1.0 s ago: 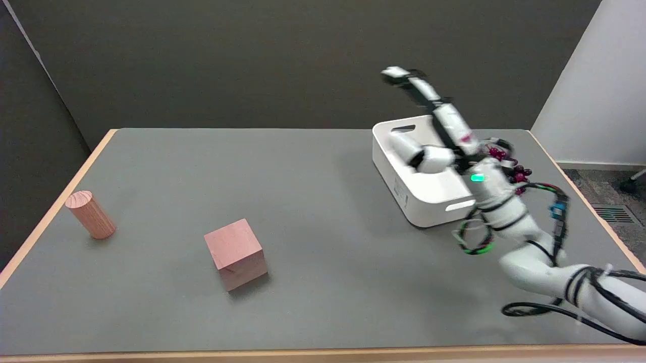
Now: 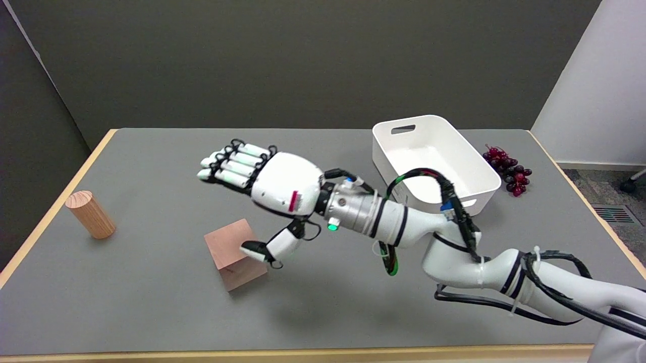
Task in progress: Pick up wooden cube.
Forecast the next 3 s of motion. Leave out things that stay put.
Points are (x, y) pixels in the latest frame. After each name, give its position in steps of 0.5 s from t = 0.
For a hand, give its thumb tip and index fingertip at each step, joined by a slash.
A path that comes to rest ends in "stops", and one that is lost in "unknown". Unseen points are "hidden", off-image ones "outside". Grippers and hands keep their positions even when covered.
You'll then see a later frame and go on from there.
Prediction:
wooden cube: (236, 255) (236, 255) (236, 255) (236, 255) (243, 239) (252, 220) (257, 208)
white robot hand: (243, 247)/(200, 175) (232, 269)/(194, 204) (231, 280)/(197, 218) (238, 280)/(208, 225) (246, 266)/(221, 209) (253, 250)/(234, 187) (257, 240)/(241, 173)

